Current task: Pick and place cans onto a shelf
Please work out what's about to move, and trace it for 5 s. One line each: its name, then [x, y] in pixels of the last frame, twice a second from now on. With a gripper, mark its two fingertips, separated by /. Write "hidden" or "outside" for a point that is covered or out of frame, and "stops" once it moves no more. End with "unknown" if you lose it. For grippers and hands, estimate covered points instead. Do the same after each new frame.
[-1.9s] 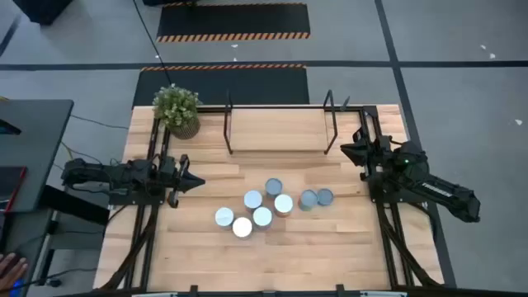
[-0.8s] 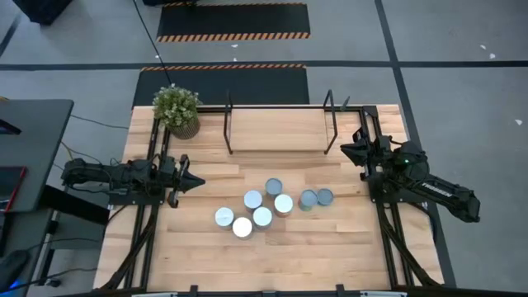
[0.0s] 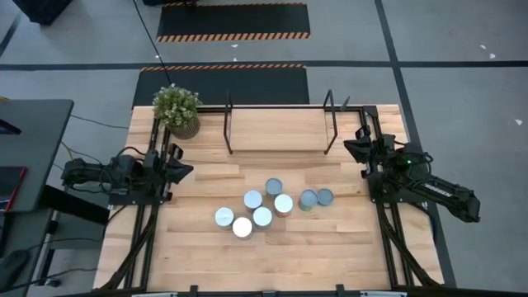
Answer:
robot's left gripper: [193, 167]/[193, 167] [197, 163]/[197, 167] [209, 165]/[208, 177] [210, 164]/[210, 178] [210, 163]/[209, 177] [210, 161]/[210, 175] [210, 161]/[210, 175] [210, 162]/[210, 176] [210, 162]/[210, 176] [206, 151]/[207, 164] [206, 150]/[208, 164]
robot's right gripper: [345, 143]/[345, 140] [351, 141]/[350, 139] [326, 145]/[326, 142] [316, 147]/[316, 144] [290, 169]/[290, 166] [288, 191]/[288, 188] [292, 209]/[288, 194] [294, 215]/[290, 193] [284, 215]/[280, 194] [281, 214]/[279, 195] [285, 194]/[286, 175]

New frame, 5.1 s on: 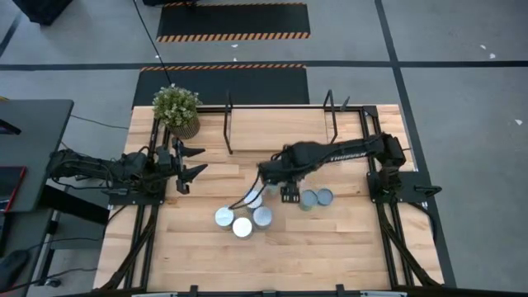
robot's right gripper: [286, 184]/[287, 164] [292, 137]/[297, 120] [296, 125]/[306, 112] [297, 129]/[309, 117] [300, 136]/[312, 124] [305, 139]/[318, 126] [304, 131]/[318, 118] [300, 125]/[313, 111] [305, 127]/[318, 113] [298, 123]/[311, 108] [264, 169]/[268, 148]

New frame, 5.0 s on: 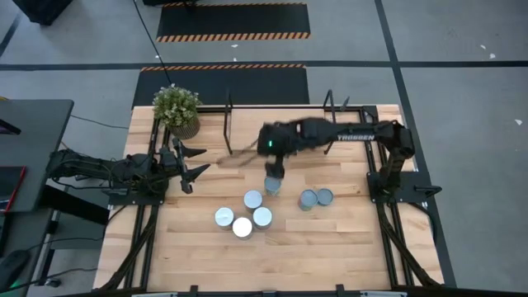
green-labelled can: [224, 219] [224, 219] [224, 219] [224, 219] [224, 219] [224, 219] [224, 219] [225, 216] [225, 198] [220, 182] [219, 177]
robot's left gripper: [207, 151]/[210, 164] [209, 156]/[211, 170] [214, 176]/[212, 189] [214, 192]/[212, 205] [216, 197]/[213, 211] [218, 197]/[216, 211] [217, 200]/[216, 212] [211, 206]/[209, 219] [211, 189]/[213, 203] [214, 170]/[220, 188] [211, 172]/[216, 189]
robot's right gripper: [264, 169]/[268, 148] [260, 207]/[262, 184] [253, 209]/[255, 187] [251, 213]/[252, 190] [256, 211]/[256, 188] [271, 225]/[270, 203] [283, 228]/[281, 207] [285, 216]/[282, 195] [283, 213]/[280, 192] [278, 214]/[275, 192] [278, 215]/[275, 193]

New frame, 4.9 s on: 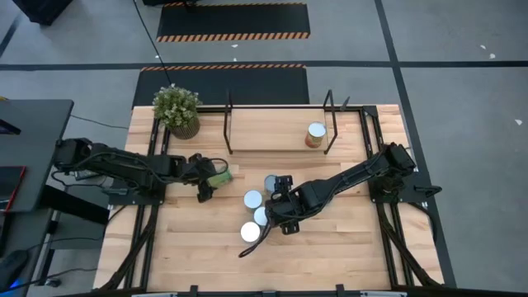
green-labelled can: [218, 178] [225, 174] [234, 164] [246, 146] [253, 140] [257, 141] [262, 143] [265, 143] [267, 142] [271, 143] [272, 145]
robot's left gripper: [211, 171]/[216, 189] [212, 173]/[216, 188] [227, 158]/[230, 174] [239, 138]/[242, 153] [241, 134]/[241, 150] [241, 133]/[245, 150] [251, 136]/[253, 152] [253, 135]/[255, 152] [256, 130]/[258, 151] [247, 132]/[251, 153] [251, 135]/[254, 156]
robot's right gripper: [278, 215]/[276, 193] [282, 213]/[279, 191] [286, 205]/[286, 183] [290, 199]/[291, 176] [274, 161]/[276, 139] [260, 151]/[262, 129] [265, 147]/[266, 126] [265, 146]/[265, 129] [270, 146]/[271, 130] [280, 150]/[282, 132] [268, 156]/[268, 136]

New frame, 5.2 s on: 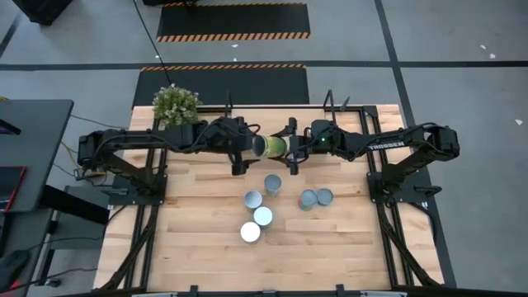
green-labelled can: [271, 146] [273, 146] [274, 147] [275, 148] [275, 148] [276, 147] [276, 147] [269, 147] [260, 148] [258, 148] [264, 148]
robot's left gripper: [257, 137]/[259, 159] [258, 137]/[259, 160] [267, 135]/[269, 159] [272, 134]/[272, 159] [272, 134]/[272, 157] [277, 135]/[278, 157] [278, 137]/[278, 157] [272, 133]/[272, 153] [257, 141]/[256, 159] [258, 141]/[259, 159] [264, 139]/[265, 157]

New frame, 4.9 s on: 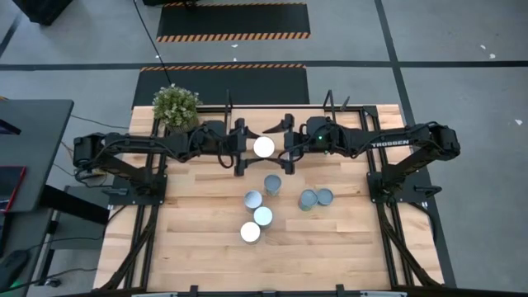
green-labelled can: [264, 148] [265, 148] [265, 147] [265, 147] [265, 145] [260, 143] [252, 137] [251, 132] stops
robot's left gripper: [264, 140]/[264, 158] [266, 139]/[266, 158] [266, 139]/[266, 158] [265, 136]/[267, 158] [254, 133]/[258, 157] [242, 146]/[244, 168] [229, 145]/[232, 168] [218, 146]/[221, 168] stops
robot's right gripper: [262, 157]/[263, 132] [262, 157]/[262, 134] [262, 157]/[261, 136] [262, 157]/[261, 136] [263, 158]/[262, 137] [256, 154]/[256, 135] [247, 145]/[248, 127] [246, 138]/[248, 122] [243, 133]/[245, 118] [243, 137]/[246, 122] [246, 138]/[250, 121]

